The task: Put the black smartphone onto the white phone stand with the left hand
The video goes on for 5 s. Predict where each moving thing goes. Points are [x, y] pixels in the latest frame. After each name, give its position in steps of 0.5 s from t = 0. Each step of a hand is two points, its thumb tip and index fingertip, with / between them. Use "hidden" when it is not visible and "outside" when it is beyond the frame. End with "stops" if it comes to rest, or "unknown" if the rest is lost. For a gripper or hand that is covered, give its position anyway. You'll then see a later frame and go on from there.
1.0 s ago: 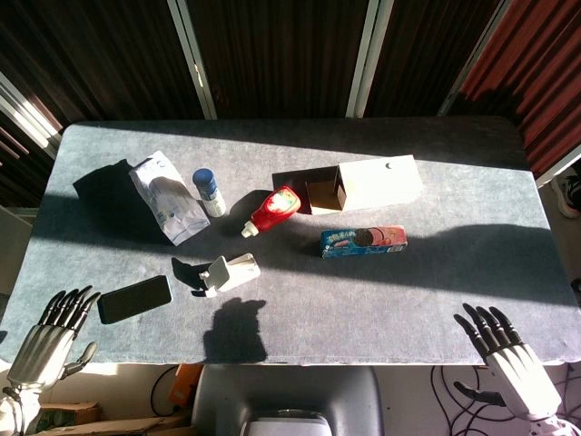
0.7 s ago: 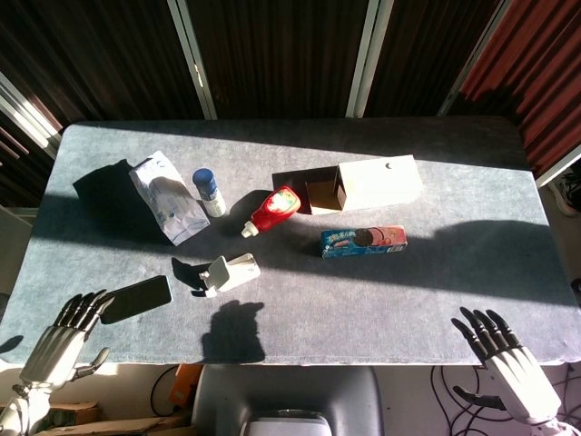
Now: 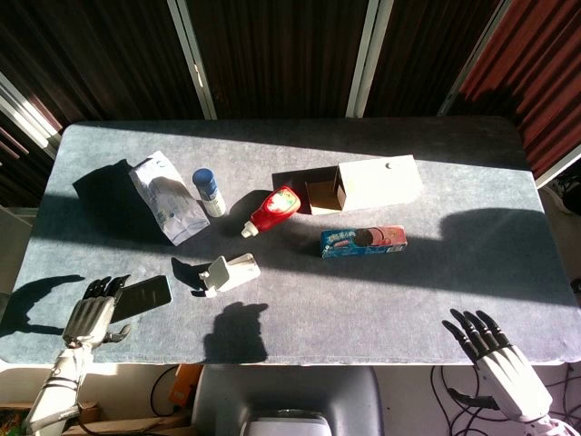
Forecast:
black smartphone: [135, 300] [135, 300] [136, 301] [135, 301] [133, 300] [134, 300] [129, 285] [144, 278] [180, 269] [205, 261] [219, 260]
left robot hand: [129, 326]/[129, 275] [137, 323]/[139, 277] [146, 318]/[143, 277] [146, 315]/[144, 278] [144, 315]/[143, 278] [147, 314]/[145, 280] [141, 300]/[137, 265] [154, 293]/[144, 259] [189, 285]/[173, 251] [213, 276]/[196, 243] [227, 275]/[212, 243]

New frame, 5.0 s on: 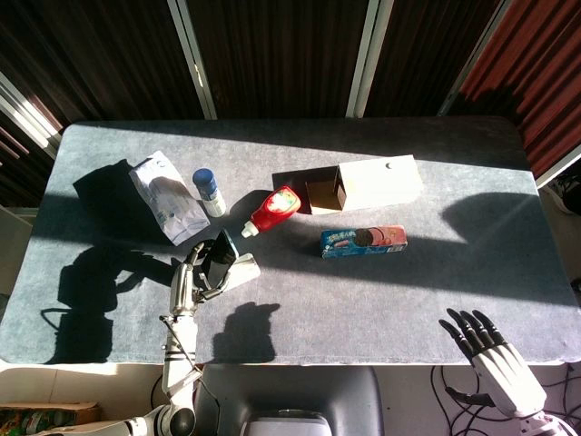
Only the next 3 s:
left robot hand: [227, 275]/[212, 243] [231, 279]/[216, 248] [230, 280]/[215, 249] [230, 282]/[216, 252] [232, 282]/[219, 254] [232, 281]/[215, 248] [231, 280]/[208, 239]

